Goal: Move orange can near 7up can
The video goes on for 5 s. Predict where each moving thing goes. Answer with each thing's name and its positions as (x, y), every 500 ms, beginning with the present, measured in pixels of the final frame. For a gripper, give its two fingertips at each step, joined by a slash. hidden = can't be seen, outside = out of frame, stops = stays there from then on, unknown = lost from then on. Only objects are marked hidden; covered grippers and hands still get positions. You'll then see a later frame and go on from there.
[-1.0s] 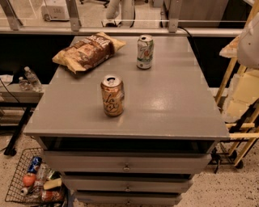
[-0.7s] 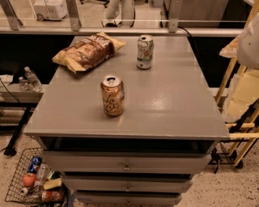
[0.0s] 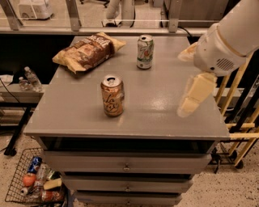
orange La Croix can: (113, 96) (113, 96) (113, 96) (113, 96) (113, 96) (113, 96) (113, 96) (113, 96) (113, 96) (118, 94) (135, 87)
robot gripper: (181, 114)/(179, 57) (157, 117)/(158, 65) (145, 119)/(148, 70) (140, 119)/(145, 72) (136, 120)/(141, 74) (131, 121)/(137, 76) (122, 122)/(128, 78) (113, 122)/(119, 80) (105, 120)/(112, 82) (110, 111)/(115, 88) (126, 103)/(131, 82)

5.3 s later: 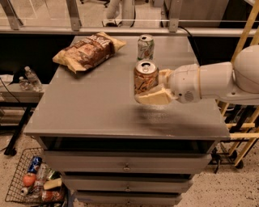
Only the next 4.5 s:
orange La Croix can: (146, 82) (153, 74) (159, 65) (160, 59) (160, 56) (161, 57) (161, 57) (160, 57) (158, 58) (157, 59)
robot gripper: (136, 98)/(142, 77) (143, 89)/(148, 70) (149, 80)/(154, 63) (150, 71)/(155, 57) (150, 67)/(155, 55) (151, 66)/(156, 56) (151, 67)/(156, 56) (150, 67)/(155, 56) (146, 71)/(155, 54) (143, 74)/(155, 51)

